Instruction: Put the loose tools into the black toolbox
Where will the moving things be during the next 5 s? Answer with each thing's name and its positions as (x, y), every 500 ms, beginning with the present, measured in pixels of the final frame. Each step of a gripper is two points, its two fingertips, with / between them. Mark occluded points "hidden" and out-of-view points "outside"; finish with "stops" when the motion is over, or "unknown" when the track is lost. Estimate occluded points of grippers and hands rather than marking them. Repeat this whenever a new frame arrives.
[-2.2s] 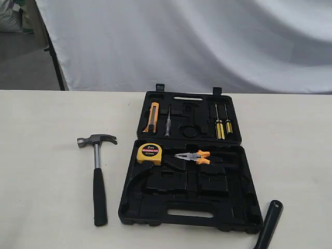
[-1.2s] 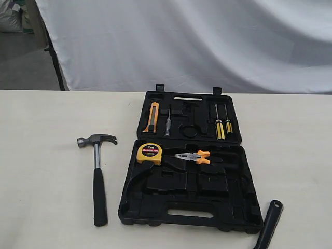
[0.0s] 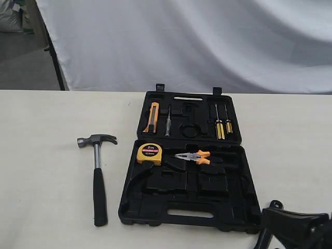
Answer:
robot's right gripper: (269, 215)/(270, 215) outside outside outside outside outside outside outside (179, 130)/(200, 121) (176, 123)/(195, 118) (182, 127)/(201, 123)

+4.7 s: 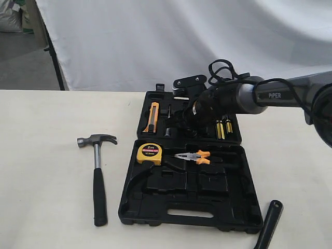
robot's right gripper: (179, 126)/(198, 121) (183, 129)/(203, 125) (186, 130)/(206, 128) (184, 129)/(205, 128) (178, 127)/(198, 125) (175, 127)/(206, 124) (176, 106)/(209, 102) (190, 128)/(190, 128) (191, 118)/(191, 118) (193, 127)/(193, 127) (199, 115)/(199, 115)

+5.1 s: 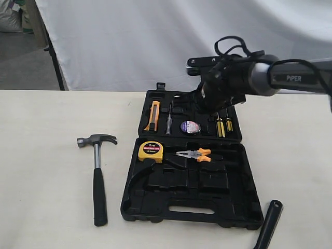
claw hammer: (98, 177) (98, 177) (98, 177) (98, 177) (96, 177) (95, 184) (90, 215) (87, 244) (95, 244) (102, 245) (129, 222)
robot's right gripper: (203, 109)/(203, 109) (248, 117)/(248, 117) (236, 146)/(236, 146) (84, 197)/(112, 179) (74, 189)/(99, 171) (89, 190)/(105, 179) (86, 235)/(97, 223) outside outside/(113, 243) (69, 232)/(92, 214) (72, 233)/(80, 226)

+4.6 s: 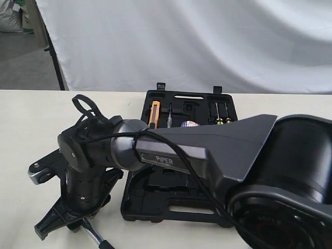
black toolbox: (191, 161) (191, 161) (191, 161) (191, 161) (191, 161) (192, 161) (192, 163) (192, 170) stops
claw hammer: (104, 245) (135, 216) (177, 182) (186, 177) (193, 175) (192, 185) (192, 188) (193, 201) (193, 200) (193, 203) (193, 205)
black-handled adjustable wrench: hidden hidden (264, 241) (264, 241) (264, 241) (264, 241) (265, 242) (270, 245) stops
roll of electrical tape: (190, 127) (190, 127) (190, 127) (190, 127) (190, 127) (191, 128) (190, 129) (187, 134) hidden hidden (187, 134)
robot's right gripper: (69, 233)/(88, 216) (71, 230)/(79, 223) (120, 164)/(126, 157) (161, 169)/(164, 162) (158, 178)/(160, 171) (155, 192)/(155, 184) (156, 193)/(155, 183) (149, 189)/(152, 152) (176, 201)/(176, 201) (181, 192)/(181, 192) (183, 183)/(183, 183)

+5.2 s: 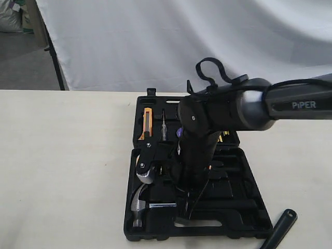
black toolbox: (192, 170) (192, 170) (192, 170) (192, 170) (192, 170) (192, 170) (192, 170) (192, 170) (192, 170) (192, 166) (191, 161)
claw hammer: (193, 205) (193, 205) (193, 205) (193, 205) (193, 205) (193, 205) (193, 205) (193, 205) (193, 205) (192, 200) (191, 194)
black-handled adjustable wrench: (270, 245) (270, 245) (270, 245) (270, 245) (270, 245) (270, 245) (270, 245) (290, 247) hidden hidden hidden
roll of electrical tape: (187, 134) hidden hidden hidden (187, 134) (187, 134) (187, 134) (187, 134) (187, 134) (187, 131) (188, 127)
robot's right gripper: (183, 201)/(183, 201) (191, 192)/(192, 192) outside outside outside outside outside outside outside outside outside/(167, 242)

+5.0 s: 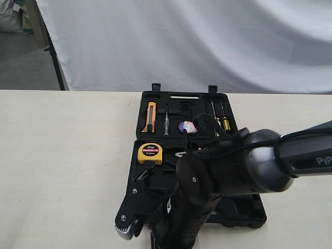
black-handled adjustable wrench: hidden hidden hidden (191, 230) (195, 207) (186, 204) (186, 204) (186, 204) (186, 208) stops
robot's right gripper: outside/(167, 242) outside outside/(159, 238) (155, 225)/(166, 202) (162, 184)/(165, 180) (145, 183)/(168, 162) (158, 193)/(177, 158) (164, 222)/(180, 186) (168, 222)/(179, 193) (175, 197)/(175, 197) (157, 189)/(172, 168)

